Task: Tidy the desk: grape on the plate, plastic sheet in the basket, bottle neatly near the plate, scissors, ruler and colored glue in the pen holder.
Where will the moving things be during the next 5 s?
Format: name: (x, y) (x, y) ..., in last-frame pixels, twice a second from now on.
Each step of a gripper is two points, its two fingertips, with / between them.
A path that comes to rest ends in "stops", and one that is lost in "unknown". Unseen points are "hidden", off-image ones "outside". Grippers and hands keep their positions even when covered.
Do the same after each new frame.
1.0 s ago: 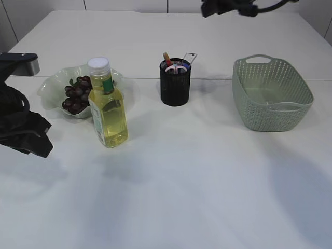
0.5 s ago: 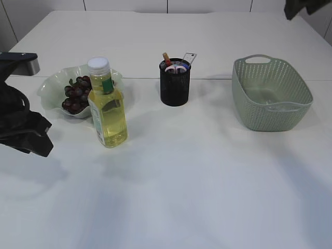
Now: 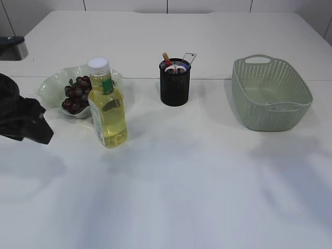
robot's left gripper: (26, 136)/(48, 138) outside/(12, 120) outside outside outside stops

